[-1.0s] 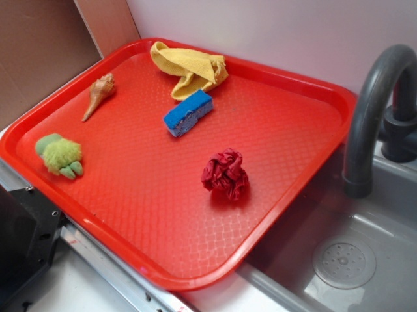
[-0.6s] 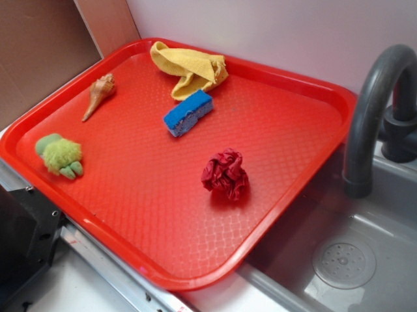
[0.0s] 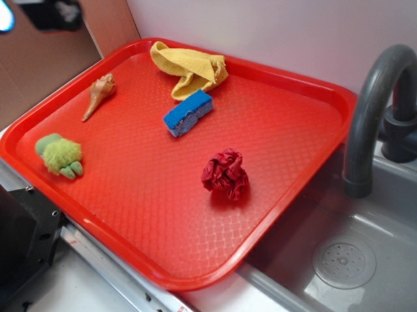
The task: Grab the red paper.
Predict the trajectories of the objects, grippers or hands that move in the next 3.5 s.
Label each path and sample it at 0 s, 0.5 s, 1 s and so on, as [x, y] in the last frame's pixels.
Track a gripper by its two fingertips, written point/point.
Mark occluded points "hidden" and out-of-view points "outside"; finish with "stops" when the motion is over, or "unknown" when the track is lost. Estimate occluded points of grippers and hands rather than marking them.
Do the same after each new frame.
crumpled red paper: [225, 174] [225, 174] [225, 174] [227, 175] [228, 175] [217, 162] [166, 101] [79, 27]
robot's right gripper: [17, 23]/[73, 17] [116, 70]/[179, 52] [188, 125]/[251, 117] [215, 160]/[276, 158] [217, 177]/[269, 177] [223, 180]/[259, 181] [165, 98]/[199, 99] [74, 12]/outside

